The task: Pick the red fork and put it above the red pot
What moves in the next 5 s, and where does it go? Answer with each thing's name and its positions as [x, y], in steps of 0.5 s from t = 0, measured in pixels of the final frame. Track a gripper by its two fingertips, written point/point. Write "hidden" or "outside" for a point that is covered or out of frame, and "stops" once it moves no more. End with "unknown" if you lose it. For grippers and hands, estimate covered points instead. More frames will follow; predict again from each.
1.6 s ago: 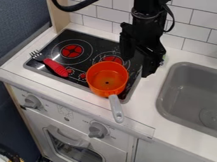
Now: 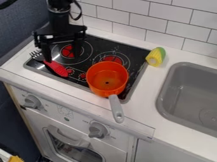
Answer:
red-handled fork: [51, 65] [51, 65] [51, 65] [52, 64] [57, 59] [74, 44] [110, 32] [123, 43] [122, 51] [121, 57] [121, 57]
black robot gripper: [49, 62]/[77, 57] [45, 69]/[69, 63] [44, 74]/[66, 68] [48, 75]/[64, 70] [56, 70]/[67, 65] [73, 55]/[85, 49] [111, 41]/[122, 36] [127, 53]/[138, 47] [126, 61]/[137, 55] [124, 67]/[137, 61] [121, 67]/[141, 64]

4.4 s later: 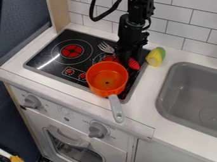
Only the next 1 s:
black robot gripper: [125, 67]/[136, 61] [122, 67]/[140, 63] [122, 45]/[144, 41]

